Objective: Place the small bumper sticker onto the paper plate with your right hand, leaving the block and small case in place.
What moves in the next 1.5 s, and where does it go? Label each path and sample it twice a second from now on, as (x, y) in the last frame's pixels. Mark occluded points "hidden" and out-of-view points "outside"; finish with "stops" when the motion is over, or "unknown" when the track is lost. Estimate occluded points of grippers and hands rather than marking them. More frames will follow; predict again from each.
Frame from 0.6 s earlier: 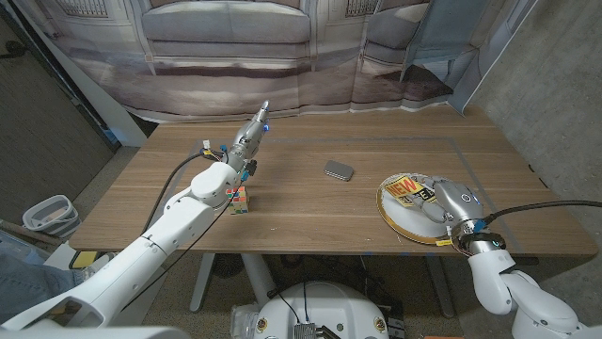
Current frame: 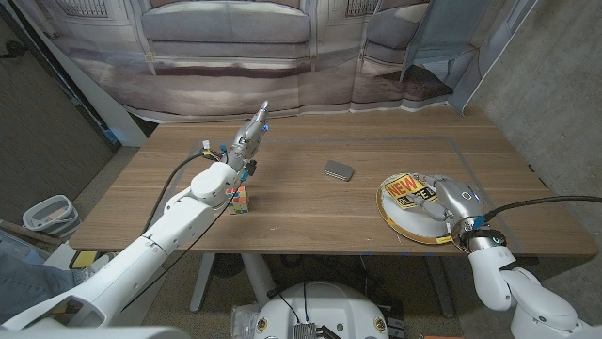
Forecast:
yellow bumper sticker: (413, 190) (412, 192) (409, 200) (407, 204)

